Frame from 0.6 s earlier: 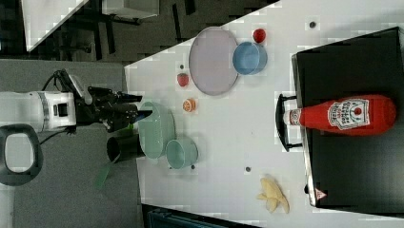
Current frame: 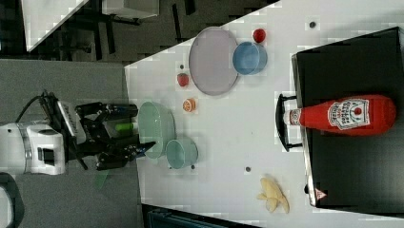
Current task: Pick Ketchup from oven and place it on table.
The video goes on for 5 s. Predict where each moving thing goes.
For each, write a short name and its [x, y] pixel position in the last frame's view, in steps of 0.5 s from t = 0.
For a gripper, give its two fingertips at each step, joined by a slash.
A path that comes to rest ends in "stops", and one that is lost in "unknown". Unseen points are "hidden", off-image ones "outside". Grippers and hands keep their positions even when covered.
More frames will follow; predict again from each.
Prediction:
red plush ketchup bottle: [345, 115] [345, 115] [345, 115] [344, 118] [342, 120] [300, 114] [237, 104] [174, 94] [184, 101] [212, 113] [235, 121]
black two-finger gripper: [138, 110]/[155, 143] [213, 99]/[227, 139] [283, 90]/[295, 135] [303, 97]/[312, 134] [323, 104]/[329, 134] [290, 101]/[297, 126] [233, 93]/[243, 114] [176, 85]/[188, 103] [187, 94]/[198, 110] [215, 107]/[226, 122] [227, 113]/[237, 128]

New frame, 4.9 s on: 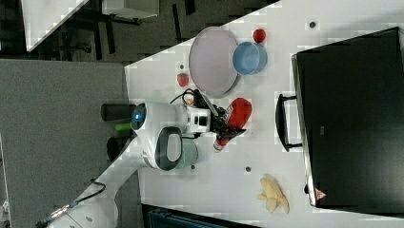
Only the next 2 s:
red plush ketchup bottle: [234, 122] [241, 119] [248, 117] stops
black two-finger gripper: [237, 117]/[246, 130] [196, 100]/[209, 119] [156, 83]/[172, 107] [140, 76]/[158, 102] [136, 74]/[153, 100]

